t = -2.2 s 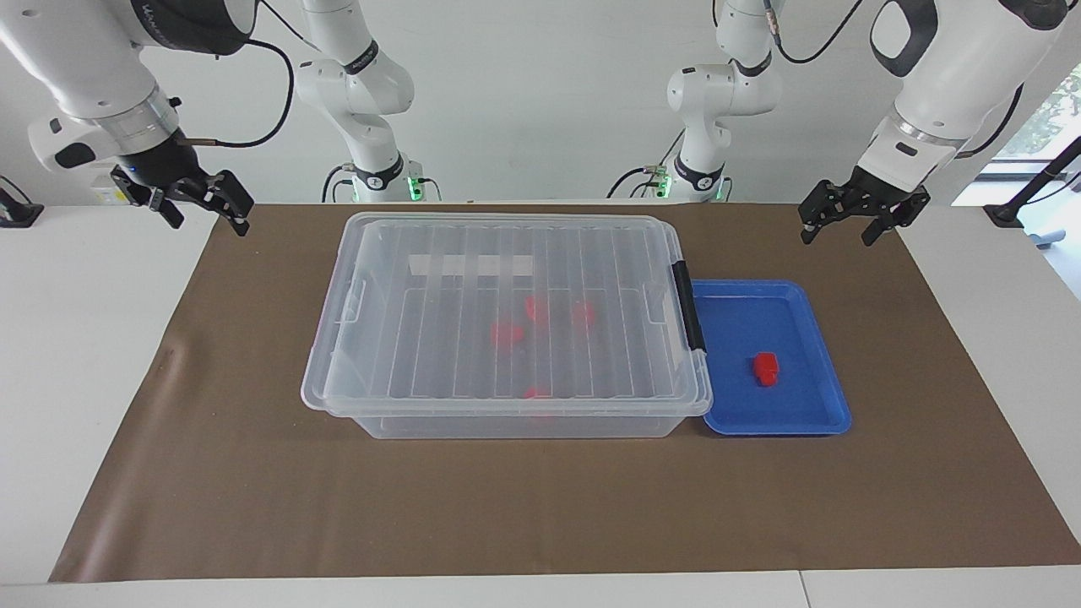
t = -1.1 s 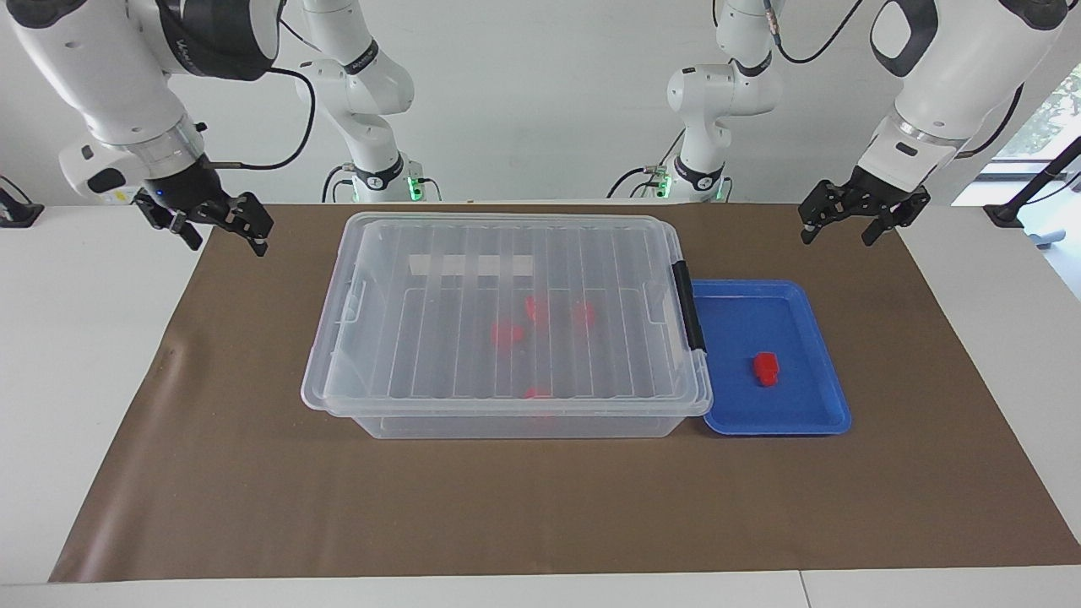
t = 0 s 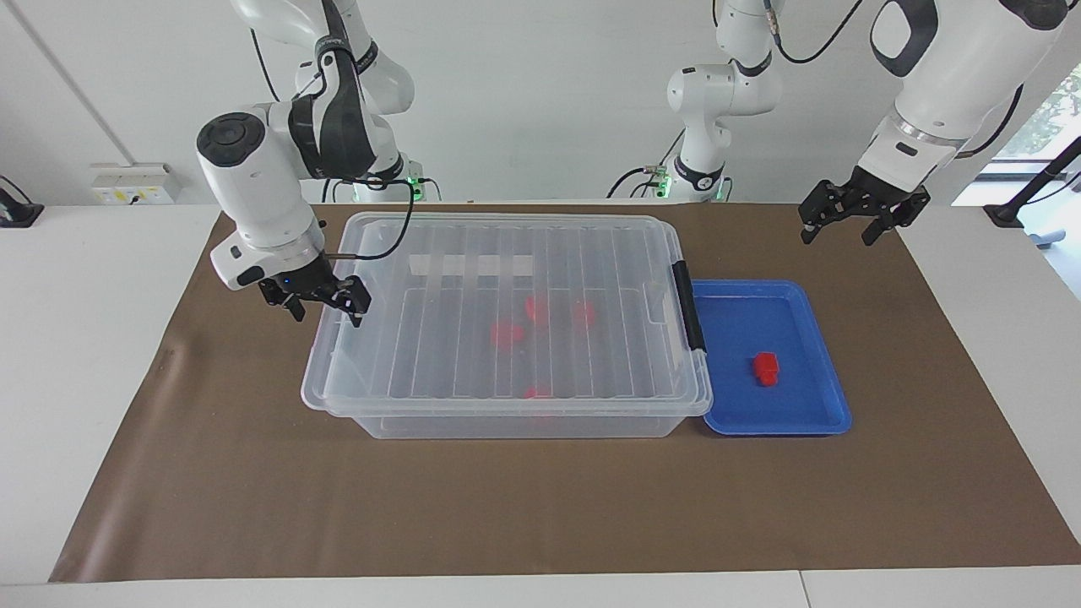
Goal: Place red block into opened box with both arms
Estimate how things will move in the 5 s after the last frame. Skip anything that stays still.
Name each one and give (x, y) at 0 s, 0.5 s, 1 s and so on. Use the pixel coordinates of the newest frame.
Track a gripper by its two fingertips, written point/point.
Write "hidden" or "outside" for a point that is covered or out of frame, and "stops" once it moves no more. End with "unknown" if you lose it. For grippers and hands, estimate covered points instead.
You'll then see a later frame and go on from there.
clear plastic lid: (503, 311) (497, 310) (475, 309) (451, 307) (420, 307) (396, 306) (381, 306) (372, 306) (366, 306) stops
red block: (765, 368) (765, 368) (765, 368) (765, 368) (765, 368) (765, 368) (769, 363) (763, 331) (713, 303) (637, 310) (621, 351)
robot's left gripper: (812, 238)/(869, 238) (812, 241)/(869, 241) (794, 283)/(847, 283) (765, 336)/(813, 336) (747, 357)/(793, 358) (747, 363)/(783, 364) (758, 367)/(774, 367) (769, 327)/(787, 328) (693, 287)/(712, 289) (628, 309)/(646, 310) (611, 351)/(629, 351)
robot's right gripper: (303, 318)/(356, 323) (294, 318)/(347, 321) (262, 318)/(316, 320) (229, 318)/(284, 317) (201, 317)/(257, 313) (179, 314)/(235, 308) (162, 311)/(219, 304) (154, 309)/(212, 302) (152, 309)/(210, 301) (147, 307)/(205, 300) (132, 298)/(192, 291)

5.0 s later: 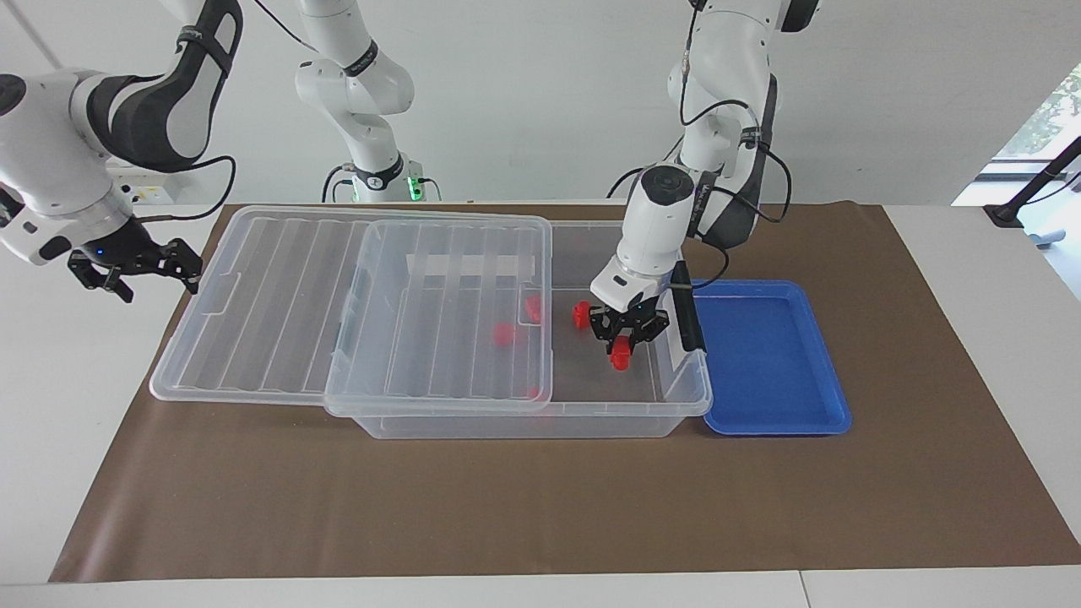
clear plastic lid: (361, 306) (361, 306) (361, 306) (361, 306) (365, 306) (383, 308) (405, 310) (434, 311) (466, 311) (486, 311) (499, 311)
red block: (620, 353) (615, 370) stops
robot's left gripper: (611, 352)/(628, 353) (605, 372)/(622, 372) (597, 369)/(636, 370) (618, 301)/(669, 302) (697, 290)/(748, 284) (768, 273)/(823, 271) (817, 243)/(874, 243) (826, 235)/(883, 236) (821, 235)/(878, 235) stops
robot's right gripper: (131, 297)/(192, 290) (132, 295)/(194, 286) (145, 294)/(164, 292) (165, 300)/(166, 300) (186, 306)/(187, 306) (203, 310)/(204, 310) (224, 314)/(225, 314) (251, 317)/(251, 317) (283, 318)/(284, 318) (306, 318)/(307, 318) (320, 316)/(320, 316)

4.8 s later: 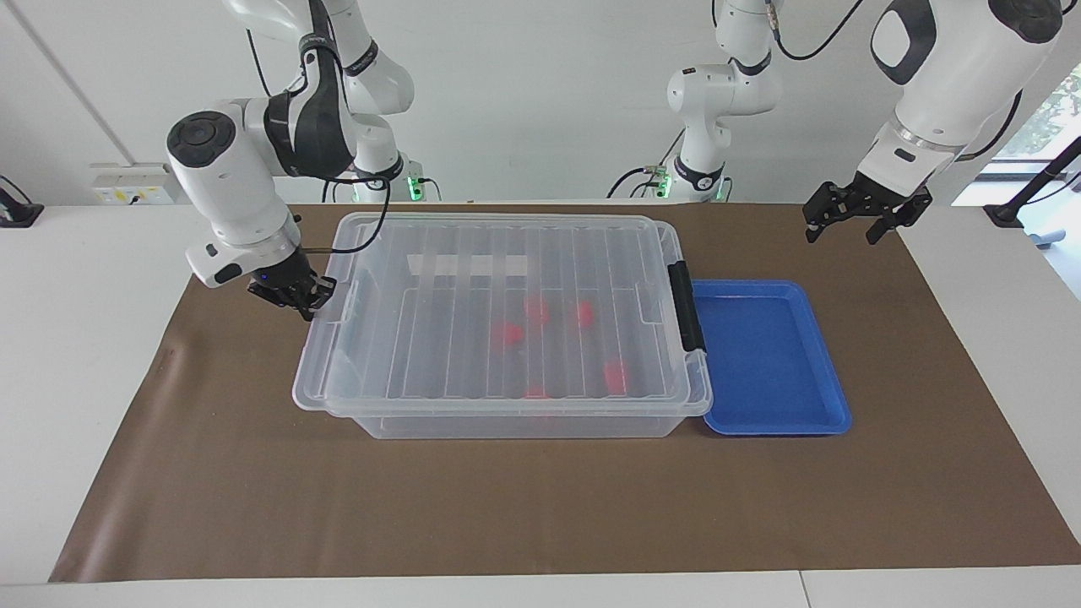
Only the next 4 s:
clear plastic lid: (495, 311) (507, 311) (513, 311) stops
robot's right gripper: (311, 317)/(311, 317) (323, 316)/(324, 316) (330, 316)/(331, 316) (324, 307)/(324, 307) (307, 294)/(308, 294) (255, 252)/(283, 257) (188, 207)/(247, 215) (196, 222)/(254, 229) (196, 222)/(255, 229)

